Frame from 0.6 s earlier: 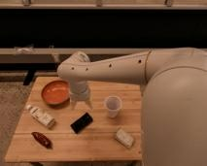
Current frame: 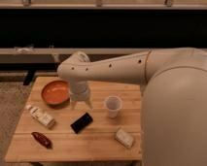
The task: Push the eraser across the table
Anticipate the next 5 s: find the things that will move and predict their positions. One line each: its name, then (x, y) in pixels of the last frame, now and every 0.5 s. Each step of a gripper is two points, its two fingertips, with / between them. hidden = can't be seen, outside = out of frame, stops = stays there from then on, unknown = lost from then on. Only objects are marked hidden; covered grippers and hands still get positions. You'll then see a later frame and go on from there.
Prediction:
black rectangular eraser: (82, 123) (82, 123) (82, 123) (82, 123) (82, 123) (82, 123) (82, 123) (82, 123) (83, 121) (86, 118) (89, 114)
robot's right gripper: (73, 109)/(93, 107) (73, 109)/(93, 107) (73, 109)/(93, 107) (73, 109)/(93, 107) (74, 110)/(94, 108) (74, 123)/(93, 119) (65, 140)/(85, 133) (66, 141)/(84, 133) (73, 132)/(90, 127) (77, 124)/(94, 121) (79, 120)/(95, 117)

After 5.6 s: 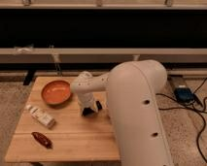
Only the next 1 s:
black rectangular eraser: (91, 109) (91, 104) (92, 100)
robot's right gripper: (80, 113)/(96, 111) (81, 107)/(97, 105) (82, 99)/(98, 98)

